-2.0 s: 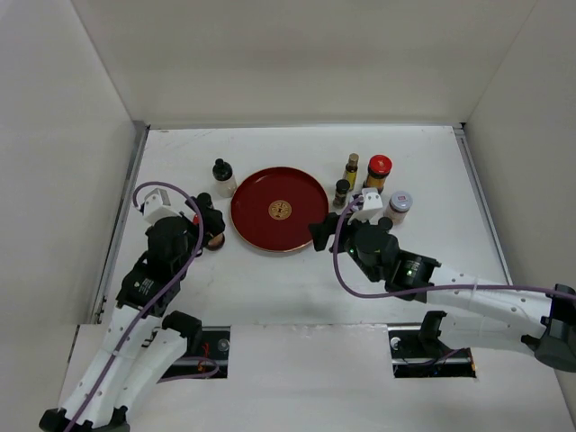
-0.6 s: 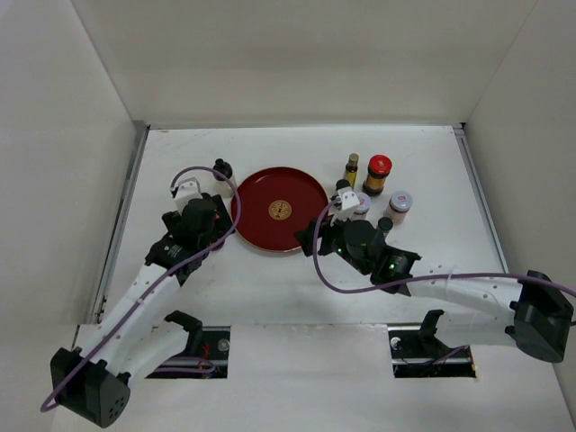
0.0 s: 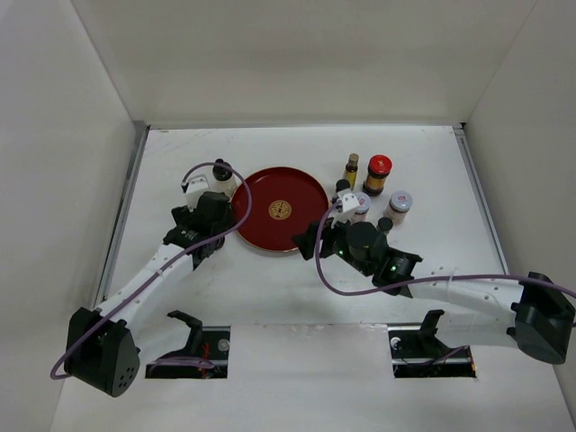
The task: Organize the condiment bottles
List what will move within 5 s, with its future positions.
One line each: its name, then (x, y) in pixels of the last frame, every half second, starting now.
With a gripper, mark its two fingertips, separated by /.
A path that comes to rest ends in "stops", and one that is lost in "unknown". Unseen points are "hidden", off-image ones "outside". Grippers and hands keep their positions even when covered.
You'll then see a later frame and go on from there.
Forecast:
red-lidded sauce jar: hidden hidden (212, 220) (262, 185) (272, 178) (270, 173) stops
slim yellow-label bottle: (351, 171) (351, 171) (351, 171) (351, 171) (351, 171) (351, 171) hidden (351, 171) (351, 171) (351, 171) (333, 165)
robot's left gripper: (194, 228)/(223, 219) (195, 228)/(219, 220) (192, 217)/(217, 210) (245, 176)/(269, 174) (259, 171)/(282, 170) (255, 161)/(286, 158) (235, 158)/(268, 149) (251, 209)/(277, 206) (261, 212)/(286, 213) (254, 211)/(279, 209) (252, 211)/(275, 208)
robot's right gripper: (292, 236)/(314, 226) (295, 234)/(317, 225) (295, 233)/(317, 224) (299, 232)/(321, 223) (311, 234)/(333, 226) (314, 230)/(338, 224) (334, 184)/(340, 185) (343, 151)/(366, 154) (345, 153)/(361, 154) (350, 152)/(360, 153) (350, 151)/(359, 152)

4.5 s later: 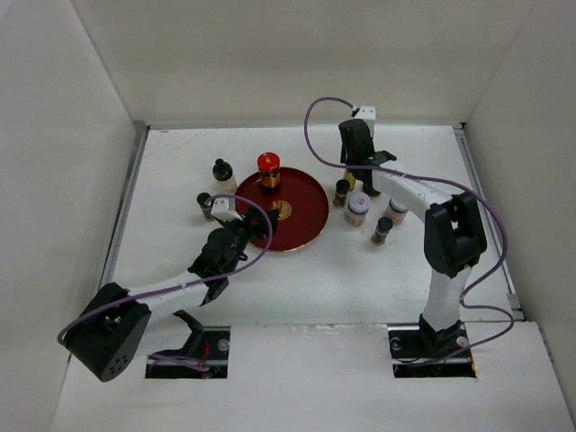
slim yellow-label bottle: (351, 171) (332, 165) (314, 159) (299, 160) (291, 170) stops
white bottle with black cap: (224, 178) (224, 178) (224, 178) (224, 178) (224, 178) (224, 178) (224, 178) (224, 178) (224, 178) (226, 178) (231, 167)
robot's left gripper: (253, 211)/(277, 209) (252, 211)/(275, 208) (250, 211)/(273, 208) (248, 212)/(270, 208) (247, 212)/(270, 208) (240, 212)/(262, 206) (206, 170)/(226, 157) (206, 163)/(228, 152) (209, 171)/(233, 163) (215, 173)/(234, 168) (218, 162)/(237, 156)
robot's right gripper: (350, 152)/(360, 153) (350, 150)/(359, 151) (324, 135)/(334, 135) (298, 140)/(307, 139) (289, 150)/(298, 149) (279, 153)/(300, 151) (315, 173)/(320, 173) (317, 207)/(337, 207) stops

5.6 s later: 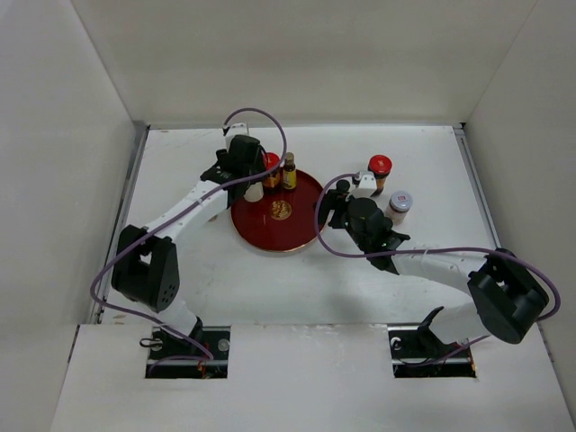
robot's left gripper: (239, 174)/(258, 171) (241, 183)/(260, 179) (235, 183)/(262, 177) (211, 182)/(231, 176) (196, 201)/(219, 191) (195, 201)/(214, 193) (197, 199)/(210, 194) (222, 192)/(236, 188) (237, 201)/(251, 198) (233, 203)/(252, 199) (222, 200)/(252, 192)

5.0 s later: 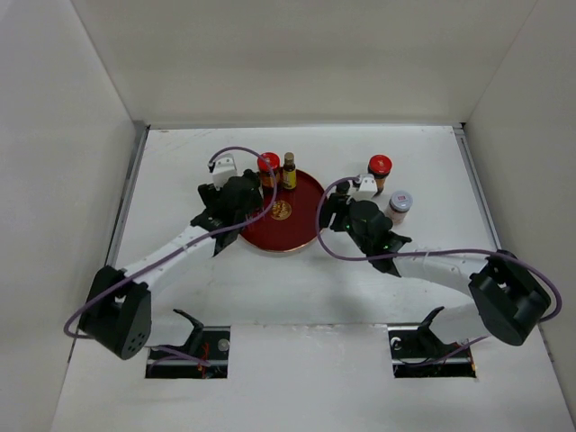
red-lidded sauce jar: (377, 175) (377, 175) (377, 175) hidden hidden hidden (309, 175) (307, 179) stops
robot's left gripper: (221, 200)/(251, 191) (196, 205)/(205, 198) (204, 225)/(212, 217) (206, 222)/(214, 214) (207, 222)/(215, 214) (207, 223)/(216, 215) stops
robot's right gripper: (317, 208)/(335, 207) (332, 180)/(342, 181) (370, 151)/(399, 158) (368, 171)/(395, 175) (368, 169)/(390, 170) (341, 143)/(365, 141) (297, 159)/(320, 154) (300, 181)/(321, 176) (301, 174)/(329, 169) (334, 174)/(357, 174) (338, 180)/(352, 180)

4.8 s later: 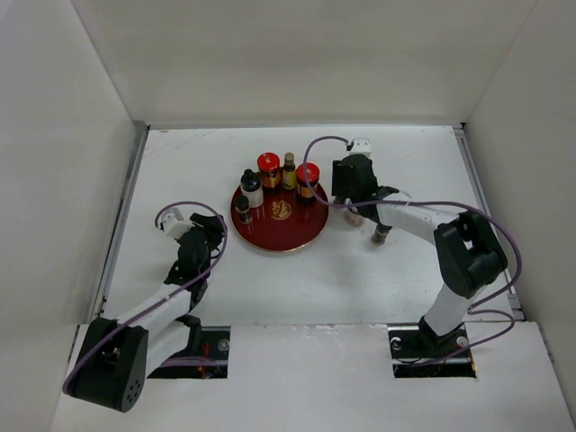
small black-capped spice shaker: (341, 193) (347, 184) (298, 195) (265, 207) (263, 211) stops
white-lidded jar: (357, 209) (357, 209) (357, 209) (357, 209) (357, 209) (357, 209) (357, 209) (348, 208) (323, 206) (297, 204) (288, 203)
robot's right gripper: (336, 182)/(354, 182) (345, 171)/(359, 171) (295, 157)/(310, 154) (259, 199)/(272, 194) (256, 200)/(270, 195) (253, 198)/(275, 190) (323, 179)/(333, 179) (349, 198)/(377, 199) (349, 198)/(370, 198) (291, 195)/(311, 189) (275, 201)/(294, 194)

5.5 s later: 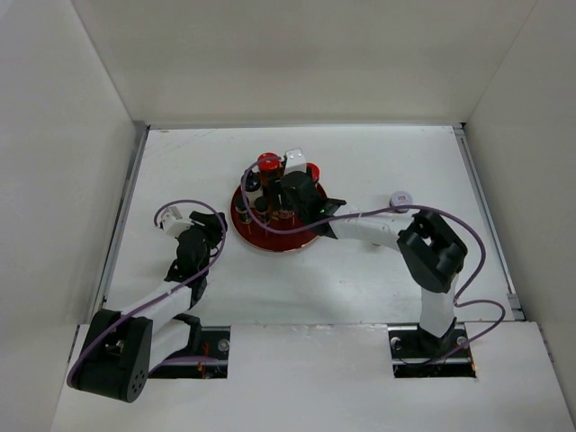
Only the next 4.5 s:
white-lidded jar: (398, 207) hidden hidden hidden (381, 190) (345, 198) (315, 206) (312, 209) stops
robot's right gripper: (274, 193)/(296, 187) (327, 188)/(335, 188) (390, 185)/(418, 195) (389, 193)/(413, 201) (392, 191)/(413, 198) (334, 183)/(356, 184) (306, 197)/(327, 195) (297, 203)/(322, 199) (368, 179)/(397, 187) (376, 214)/(397, 220)

